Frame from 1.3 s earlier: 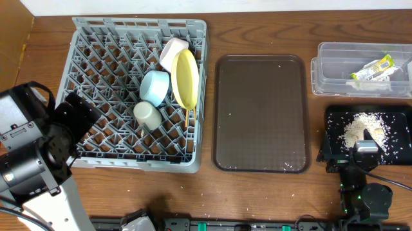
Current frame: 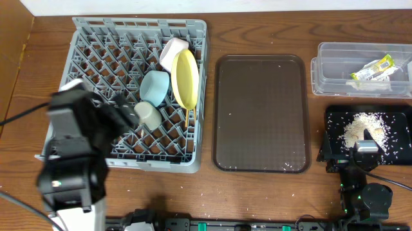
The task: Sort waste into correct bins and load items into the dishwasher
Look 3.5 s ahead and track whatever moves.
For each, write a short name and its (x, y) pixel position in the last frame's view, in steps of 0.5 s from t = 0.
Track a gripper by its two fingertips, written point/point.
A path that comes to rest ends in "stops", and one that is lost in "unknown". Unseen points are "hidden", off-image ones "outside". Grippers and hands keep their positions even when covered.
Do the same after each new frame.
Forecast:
left gripper: (80, 89)/(118, 95) (103, 111)/(146, 114) (117, 136)/(164, 134) (124, 134)/(166, 132) (131, 132)/(168, 131) (135, 130)/(169, 130) stops

